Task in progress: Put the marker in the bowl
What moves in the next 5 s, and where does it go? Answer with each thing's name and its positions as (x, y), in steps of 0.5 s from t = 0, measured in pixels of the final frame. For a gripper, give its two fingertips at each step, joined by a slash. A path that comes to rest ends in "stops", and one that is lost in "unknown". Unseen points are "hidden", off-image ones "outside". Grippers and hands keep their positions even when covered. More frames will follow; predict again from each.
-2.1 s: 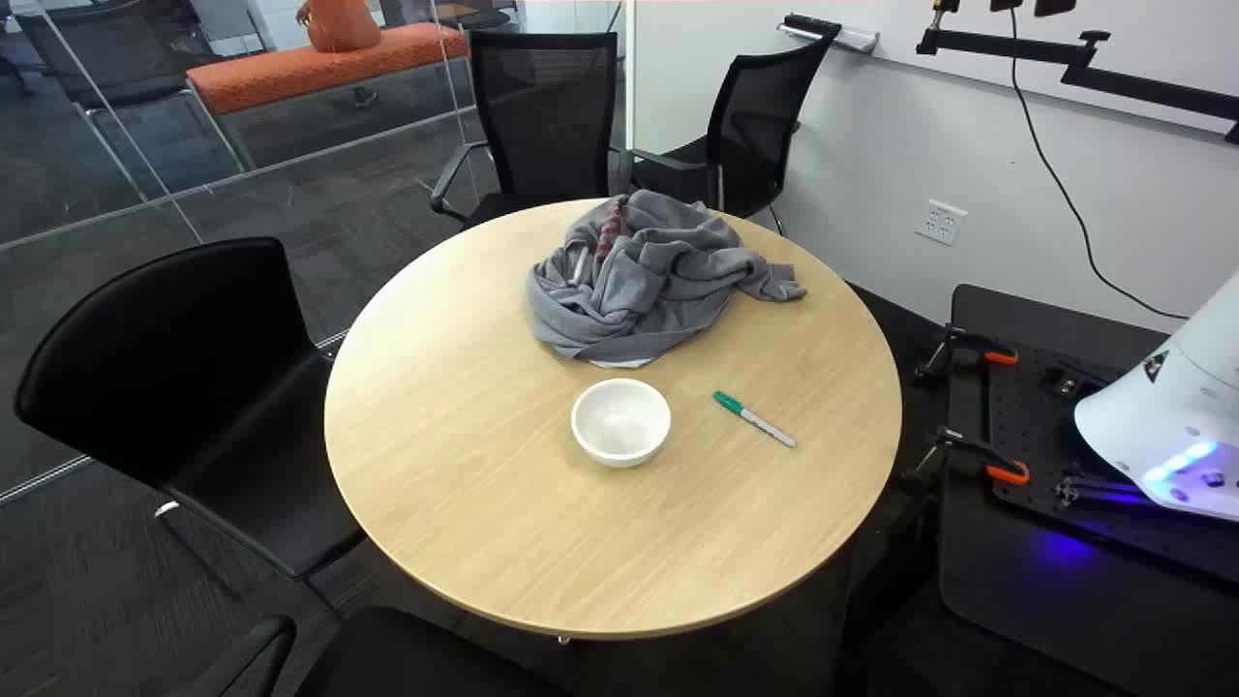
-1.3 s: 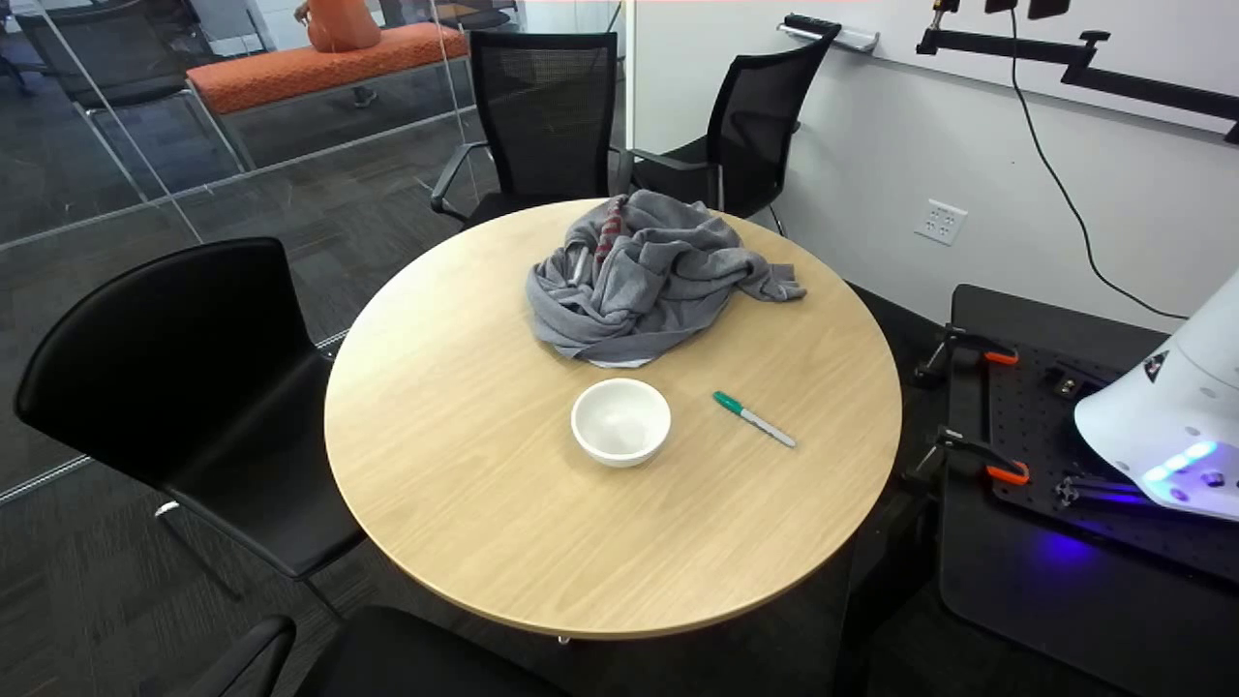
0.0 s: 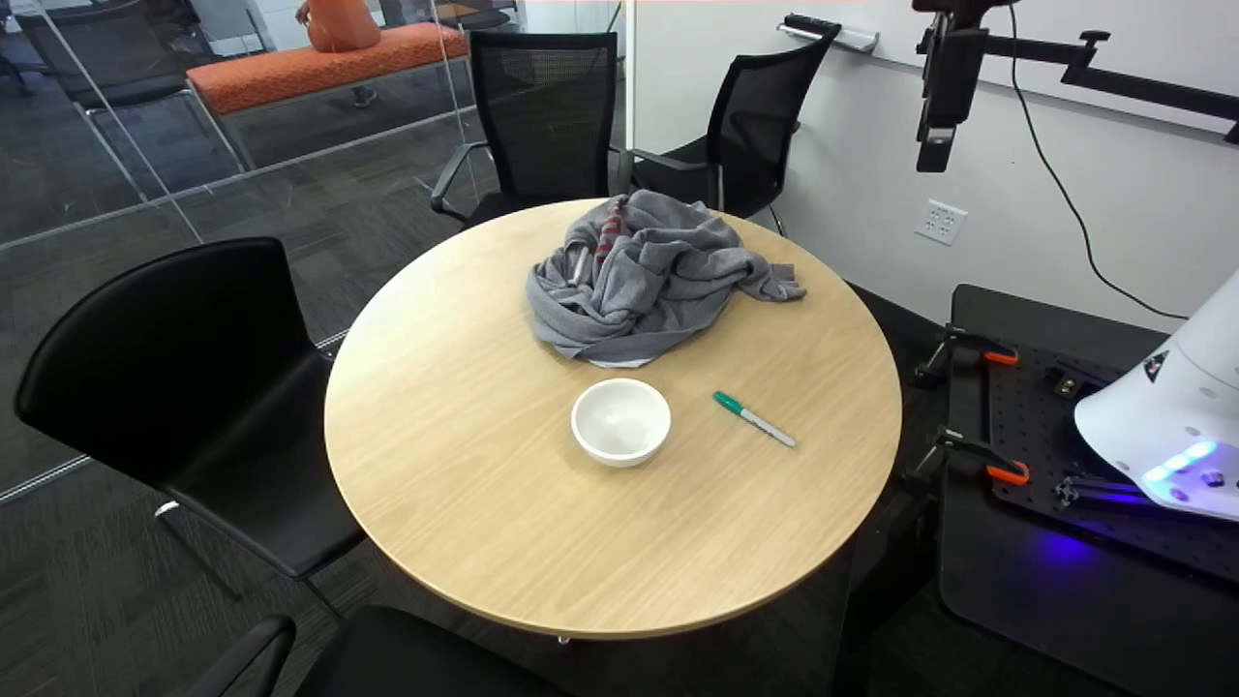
gripper: (924, 141)/(927, 168) (916, 185)/(915, 214) (908, 212)/(905, 243) (907, 219)/(903, 250) (906, 224)/(902, 256) (874, 258)/(860, 294) (859, 292)/(841, 328) (847, 314)/(827, 351) (817, 342)/(800, 377) (795, 364)/(774, 400) (783, 373)/(753, 410)

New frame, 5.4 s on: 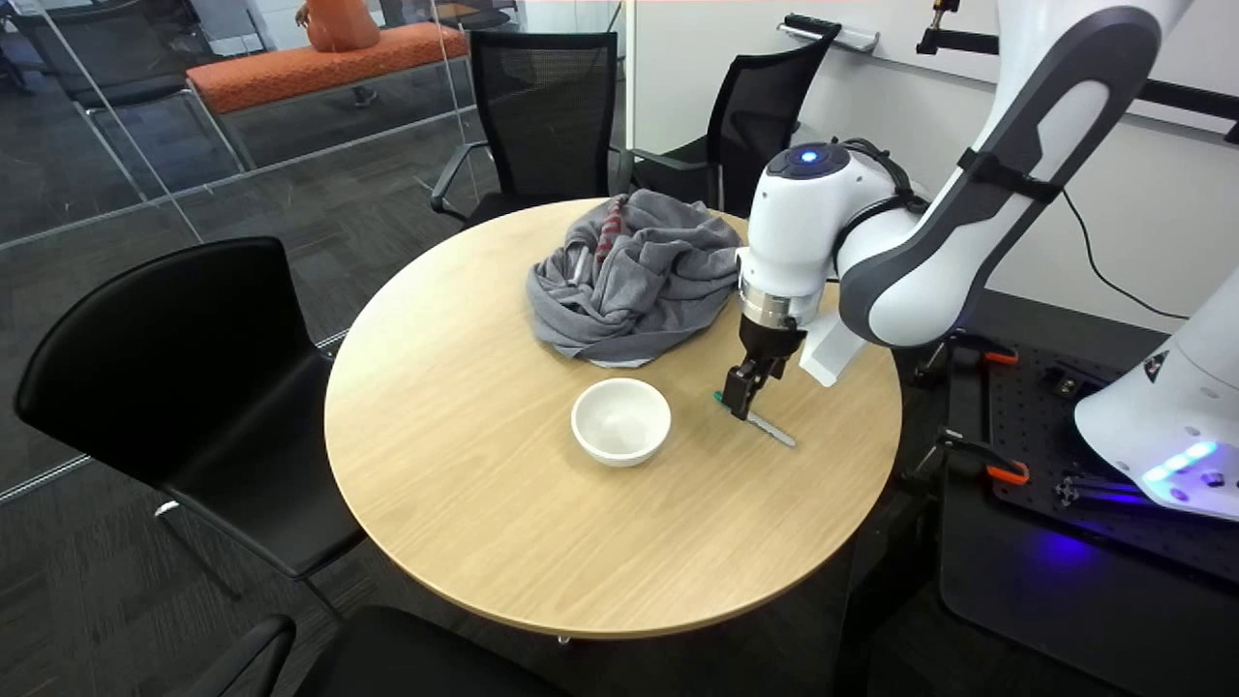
green-capped marker: (755, 418) (755, 418) (755, 418) (755, 416) (748, 406) (728, 389) (709, 360) (712, 361) (719, 358) (698, 377) (676, 392)
gripper: (772, 375)/(741, 413) (768, 379)/(737, 417) (761, 384)/(734, 416) (744, 398)/(734, 409) (740, 399)/(734, 406) (715, 375)/(709, 382) (692, 342)/(686, 349) (687, 349)/(686, 359) (698, 340)/(698, 350) (674, 370)/(676, 380) (652, 385)/(658, 396)

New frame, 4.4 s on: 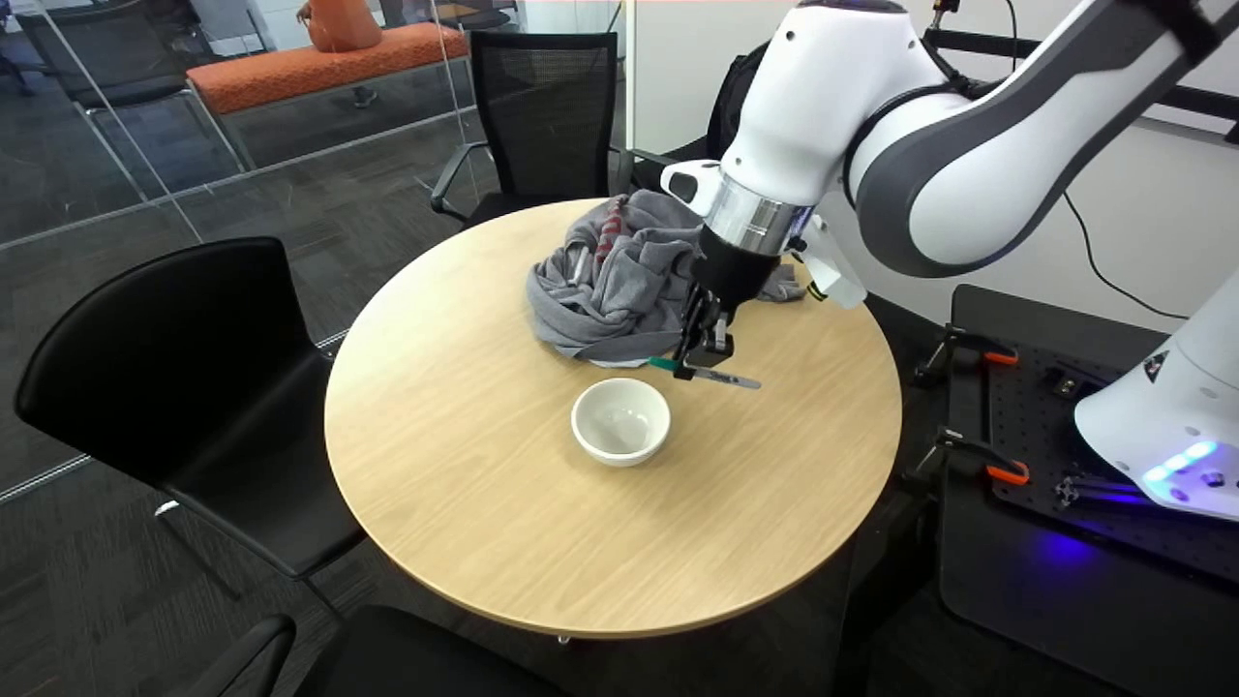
green-capped marker: (703, 374) (679, 392) (663, 385) (649, 383) (640, 388) (638, 394) (638, 400) (632, 404) (624, 405) (617, 406) (618, 418)
gripper: (680, 362)/(681, 372) (655, 386)/(660, 396) (641, 378)/(649, 388) (631, 380)/(641, 389) (625, 387)/(635, 395) (621, 394)/(632, 402) (622, 398)/(634, 405) (615, 408)/(628, 415) (609, 412)/(621, 418) (598, 415)/(611, 421) (595, 418)/(608, 425)

